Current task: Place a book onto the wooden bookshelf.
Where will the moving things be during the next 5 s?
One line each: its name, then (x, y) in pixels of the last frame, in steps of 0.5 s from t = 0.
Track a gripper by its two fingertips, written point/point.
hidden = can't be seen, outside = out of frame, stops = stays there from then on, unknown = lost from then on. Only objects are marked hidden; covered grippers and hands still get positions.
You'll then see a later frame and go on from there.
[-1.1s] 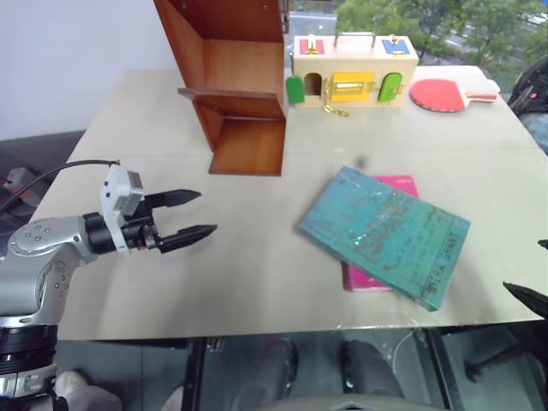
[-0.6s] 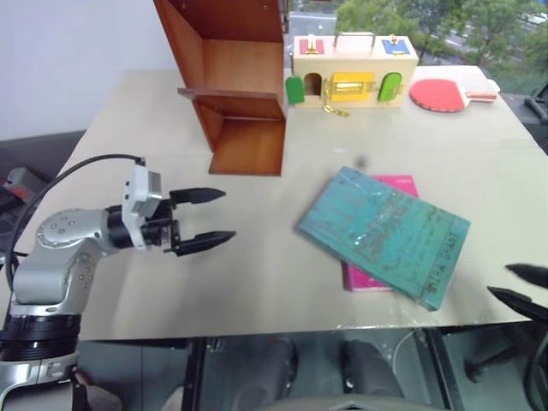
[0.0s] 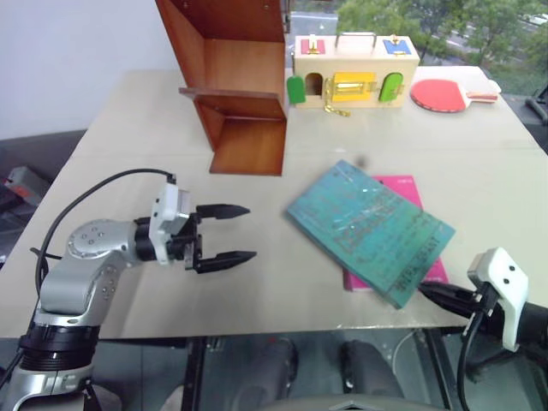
teal book: (370, 227) (364, 225) (360, 225) (367, 220) (382, 213) (385, 210) (377, 209) (365, 214) (367, 216) (372, 217) (362, 196)
left gripper: (251, 211)/(257, 253) (250, 216)/(256, 258) (245, 222)/(250, 264) (238, 222)/(245, 263) (236, 215)/(244, 256) (254, 210)/(264, 248) (284, 212)/(295, 246) (276, 216)/(285, 250) (292, 219)/(304, 233) (330, 223)/(341, 215) (323, 206)/(332, 199)
right gripper: (418, 288)/(421, 283) (364, 267)/(367, 262) (303, 243)/(305, 238) (283, 234)/(286, 228) (299, 201)/(303, 195) (349, 172)/(357, 166) (437, 195)/(451, 185) (418, 213)/(421, 208) (426, 227)/(434, 217) (418, 281)/(440, 247) (411, 270)/(435, 237)

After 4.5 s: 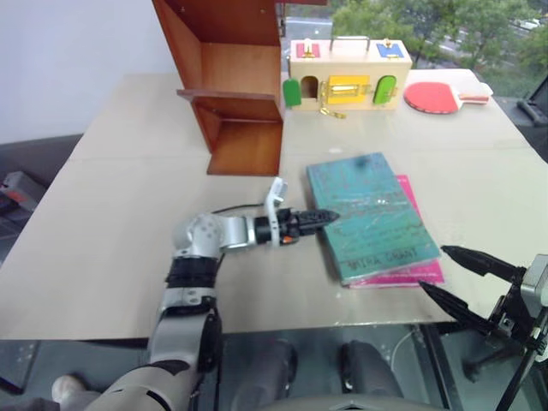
teal book: (372, 217) (362, 196) (352, 175) (391, 80) (283, 28) (234, 66) (233, 74) (239, 74) (244, 73) (249, 67) (247, 66)
left gripper: (330, 223)/(341, 215) (323, 206)/(332, 199) (315, 189)/(324, 183) (333, 117)/(341, 113) (278, 30)/(274, 37) (257, 58)/(251, 80) (239, 57)/(228, 103) (252, 61)/(265, 123) (319, 92)/(341, 127) (322, 90)/(348, 96) (311, 101)/(332, 109)
right gripper: (418, 281)/(440, 247) (411, 270)/(435, 237) (405, 260)/(429, 227) (411, 240)/(439, 208) (410, 208)/(438, 176) (404, 158)/(434, 124) (401, 162)/(428, 128) (408, 174)/(432, 142) (419, 183)/(445, 153) (438, 167)/(470, 138) (450, 166)/(489, 136)

